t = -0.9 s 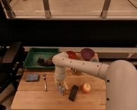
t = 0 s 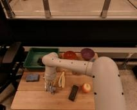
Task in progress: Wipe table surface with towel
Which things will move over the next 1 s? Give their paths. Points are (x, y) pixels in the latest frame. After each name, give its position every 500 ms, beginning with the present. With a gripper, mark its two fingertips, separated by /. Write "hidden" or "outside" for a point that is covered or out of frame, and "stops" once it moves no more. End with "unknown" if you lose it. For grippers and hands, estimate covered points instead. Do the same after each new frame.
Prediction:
small blue-gray towel: (51, 89) (58, 93) (59, 87)
robot's right gripper: (52, 88)/(50, 88) (57, 91)/(55, 92) (59, 86)/(57, 86)

